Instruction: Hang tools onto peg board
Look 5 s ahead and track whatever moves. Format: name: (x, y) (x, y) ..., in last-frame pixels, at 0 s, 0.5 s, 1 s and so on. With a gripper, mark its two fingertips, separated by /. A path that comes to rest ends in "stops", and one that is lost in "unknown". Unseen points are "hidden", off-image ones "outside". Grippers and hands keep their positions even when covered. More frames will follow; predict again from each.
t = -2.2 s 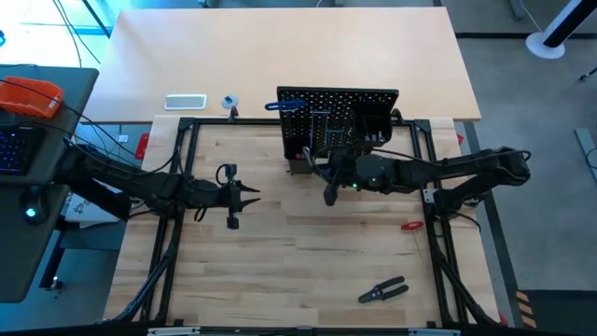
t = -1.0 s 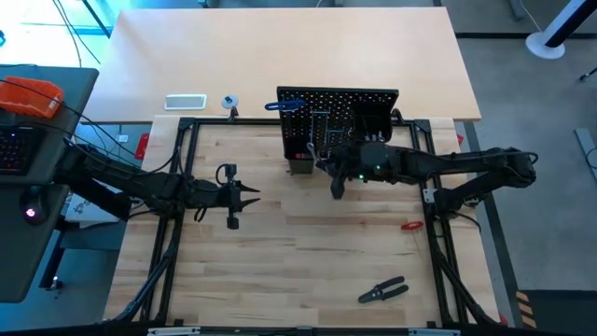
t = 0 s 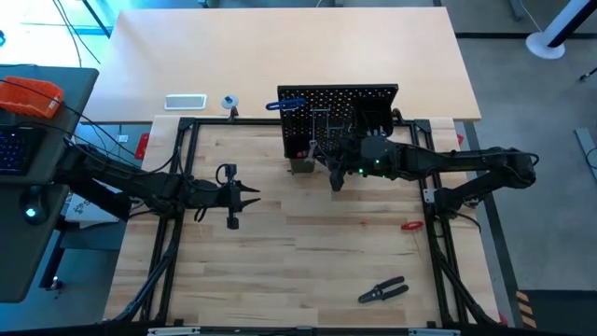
small silver wrench: hidden hidden (342, 170) (342, 170) (342, 170) (342, 170) (338, 181) (329, 209) (323, 227) stops
robot's left gripper: (260, 192)/(260, 198) (260, 193)/(260, 200) (260, 197)/(260, 203) (277, 208)/(277, 214) (292, 216)/(292, 221) (294, 216)/(294, 222) (293, 219)/(293, 225) (293, 220)/(293, 225) (293, 219)/(293, 224) (295, 223)/(295, 229) (313, 230)/(312, 239)
robot's right gripper: (317, 158)/(319, 154) (314, 169)/(317, 164) (322, 198)/(323, 191) (345, 219)/(348, 213) (344, 191)/(348, 187) (340, 171)/(344, 168) (334, 171)/(338, 168) (328, 200)/(330, 198) (313, 227)/(314, 224) (329, 221)/(330, 215) (329, 224)/(328, 213)

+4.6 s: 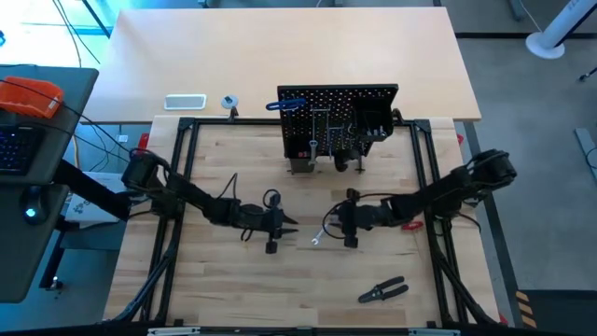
robot's left gripper: (298, 224)/(298, 230) (315, 232)/(315, 242) (317, 232)/(317, 244) (315, 230)/(315, 242) (316, 229)/(315, 241) (313, 235)/(313, 237) (313, 238)/(313, 238) (314, 239)/(314, 239) (315, 239)/(315, 239) (316, 234)/(315, 242) (313, 235)/(312, 243)
robot's right gripper: (329, 223)/(329, 215) (329, 223)/(328, 212) (328, 227)/(326, 218) (331, 236)/(330, 232) (327, 239)/(327, 239) (326, 238)/(326, 238) (331, 240)/(331, 231) (333, 241)/(332, 235) (332, 238)/(332, 238) (334, 238)/(334, 238) (338, 240)/(338, 239)

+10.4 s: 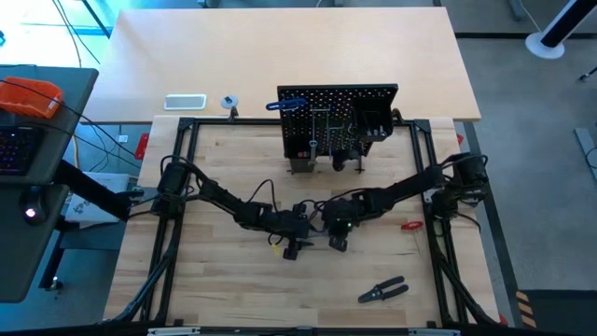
robot's right gripper: (330, 234)/(331, 232) (328, 235)/(329, 233) (328, 234)/(328, 232) (330, 234)/(330, 232) (329, 238)/(330, 233) (329, 238)/(330, 233) (328, 238)/(329, 236) (330, 235)/(330, 235) (327, 237)/(327, 237) (325, 238)/(325, 238) (319, 239)/(319, 239)

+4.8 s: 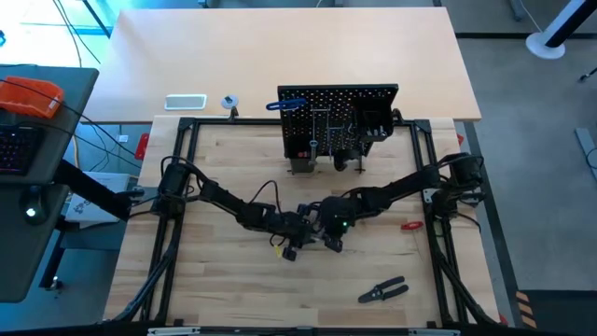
robot's left gripper: (313, 237)/(310, 243) (312, 235)/(311, 239) (311, 234)/(311, 234) (311, 235)/(311, 235) (313, 236)/(313, 236) (315, 236)/(315, 236) (316, 235)/(316, 235) (316, 234)/(316, 234) (318, 232)/(318, 232) (319, 225)/(317, 233) (316, 229)/(314, 236)
robot's right gripper: (322, 238)/(322, 238) (318, 239)/(318, 239) (318, 238)/(318, 238) (321, 238)/(322, 234) (324, 234)/(325, 229) (325, 231)/(326, 226) (322, 235)/(323, 230) (323, 236)/(324, 230) (327, 233)/(327, 232) stops

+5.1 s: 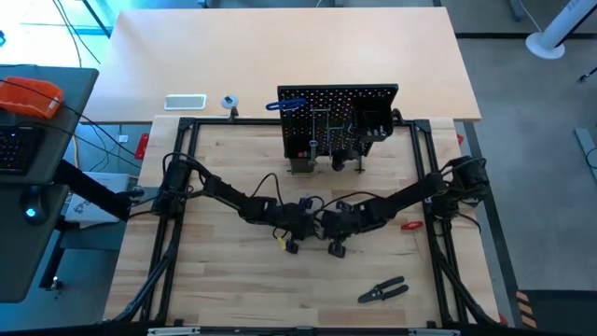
robot's right gripper: (326, 234)/(326, 234) (323, 234)/(323, 234) (322, 232)/(322, 232) (326, 226)/(327, 225) (323, 228)/(324, 222) (322, 227)/(324, 221) (327, 229)/(327, 228) (328, 230)/(328, 230) (324, 231)/(324, 231) stops

